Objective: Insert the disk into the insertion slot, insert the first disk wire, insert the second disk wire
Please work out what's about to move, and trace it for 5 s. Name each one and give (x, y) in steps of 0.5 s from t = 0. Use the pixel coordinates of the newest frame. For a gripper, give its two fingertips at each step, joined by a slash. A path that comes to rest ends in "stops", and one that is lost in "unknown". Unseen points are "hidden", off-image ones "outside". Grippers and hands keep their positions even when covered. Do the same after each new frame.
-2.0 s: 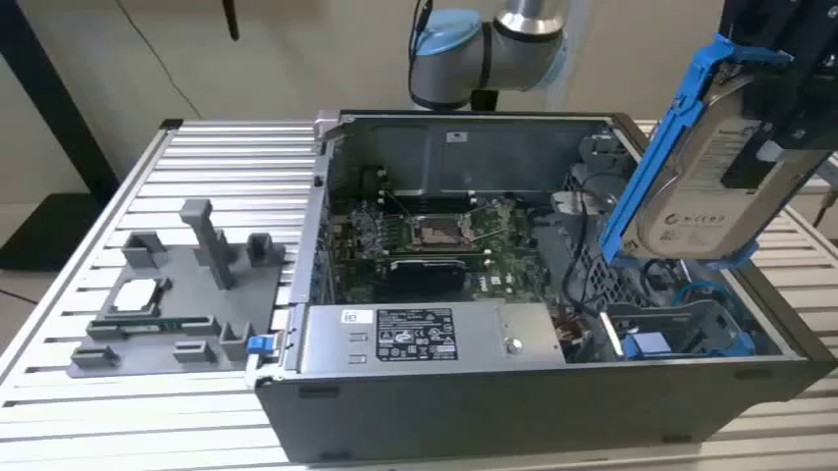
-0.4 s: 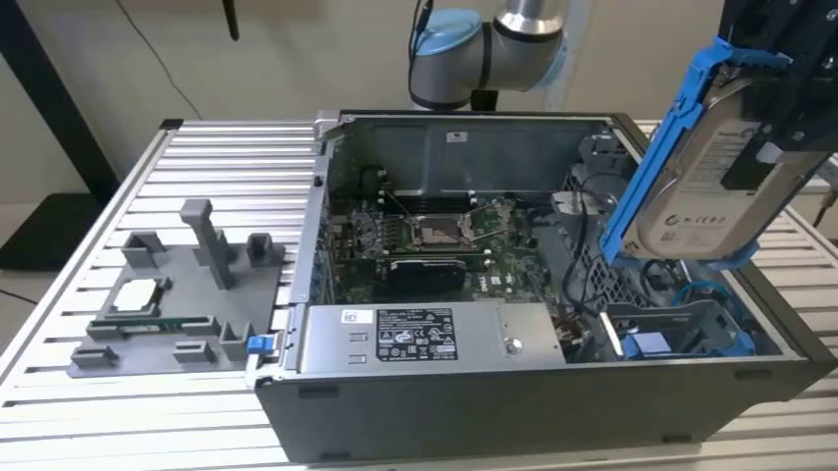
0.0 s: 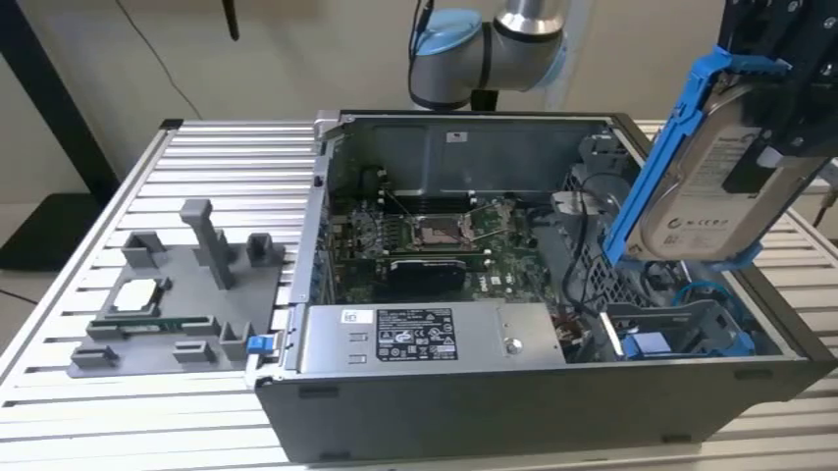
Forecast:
hard disk in blue caddy: (719, 167) (716, 178) (713, 188) (713, 196) (714, 203) (714, 209) (712, 217) (710, 225) (708, 231) (707, 236) (707, 239)
gripper: (727, 179)/(727, 179) (723, 189)/(723, 189) (721, 198)/(721, 198) (722, 205)/(722, 205) (724, 211)/(724, 211) (726, 217)/(726, 217) (725, 224)/(725, 224) (723, 232)/(723, 232) (722, 239)/(722, 239) stops

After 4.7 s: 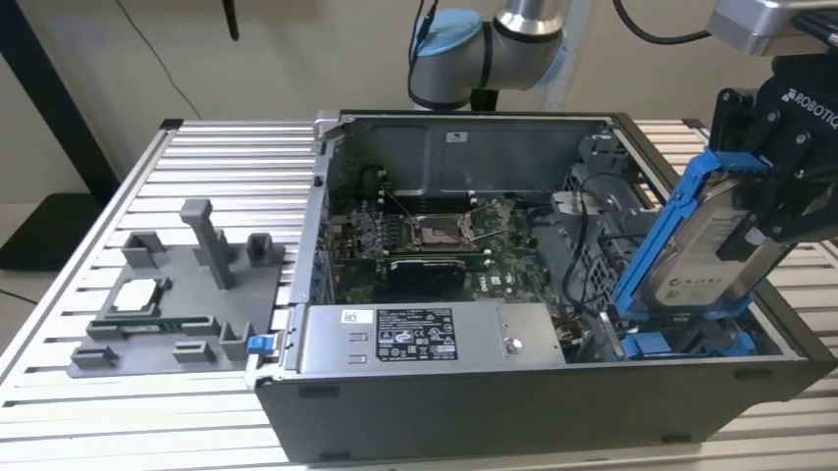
hard disk in blue caddy: (707, 238) (706, 240) (706, 242) (704, 244) (703, 247) (701, 250) (699, 252) stops
gripper: (722, 245)/(722, 245) (721, 245)/(721, 245) (720, 247)/(720, 247) (719, 250)/(719, 250) (718, 253)/(718, 253) (716, 256)/(716, 256) (715, 258)/(715, 258) stops

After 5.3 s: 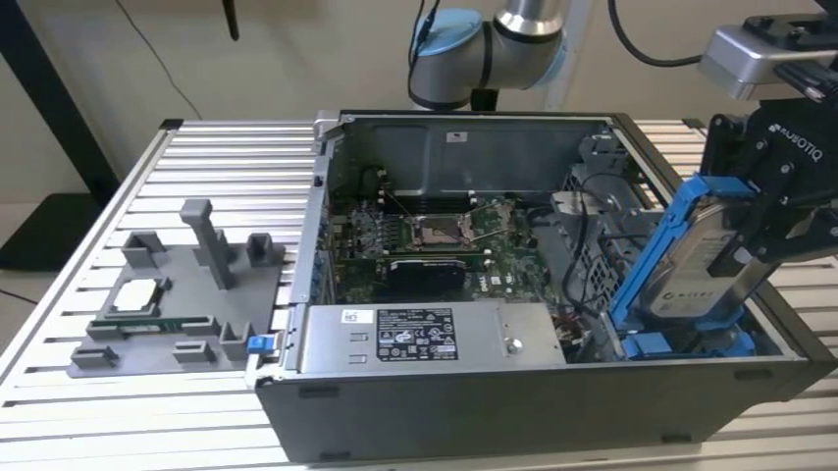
hard disk in blue caddy: (698, 256) (696, 259) (695, 262) (693, 265) (687, 273) (675, 297) (655, 342) (651, 351) stops
gripper: (712, 262)/(712, 262) (714, 265)/(714, 265) (715, 267)/(715, 267) (711, 269)/(711, 269) (704, 276)/(704, 276) (698, 283)/(698, 283) (679, 237)/(736, 319) (682, 231)/(742, 313) (684, 225)/(744, 307) (685, 217)/(747, 300) (681, 208)/(743, 291)

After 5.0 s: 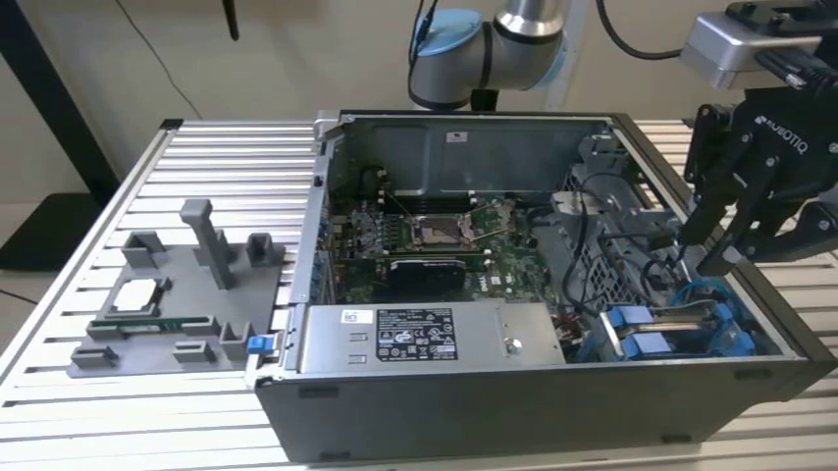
gripper: (681, 208)/(743, 291) (667, 202)/(725, 281) (658, 196)/(713, 272) (653, 193)/(706, 267) (650, 193)/(705, 265) (646, 195)/(701, 266) (645, 197)/(700, 268) (640, 197)/(694, 268) stops

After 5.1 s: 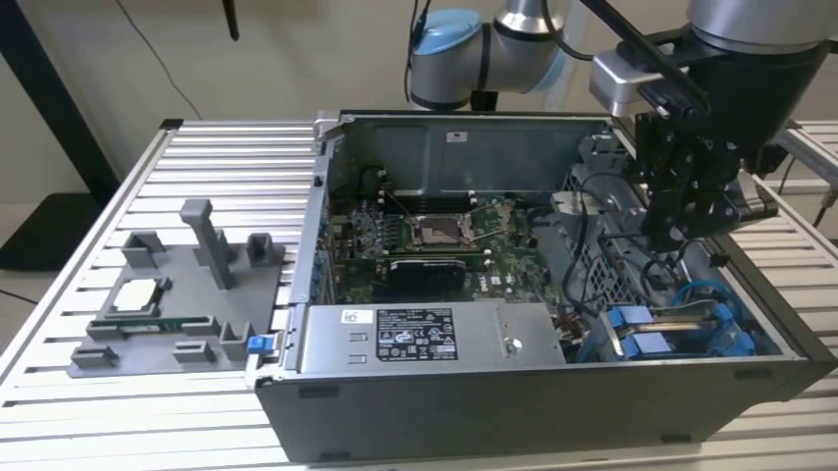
gripper: (639, 197)/(693, 267) (639, 197)/(694, 267) (640, 197)/(694, 266) (660, 239)/(660, 239) (660, 239)/(660, 239) (660, 240)/(660, 240) (661, 241)/(661, 241) (665, 246)/(665, 246) (671, 251)/(671, 251) (678, 256)/(678, 256) (683, 259)/(683, 259)

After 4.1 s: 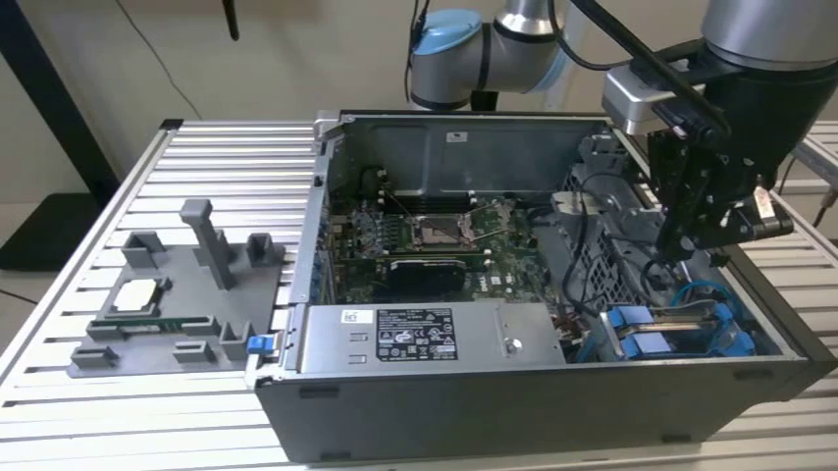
black disk wire: (631, 243) (635, 245) (639, 246) (644, 247) (648, 249) (651, 250) (655, 252) stops
gripper: (673, 252)/(673, 252) (679, 257)/(679, 257) (684, 260)/(684, 260) (689, 264)/(689, 264) (695, 268)/(695, 268) (700, 271)/(700, 271) (706, 275)/(706, 275) (709, 277)/(709, 277) stops

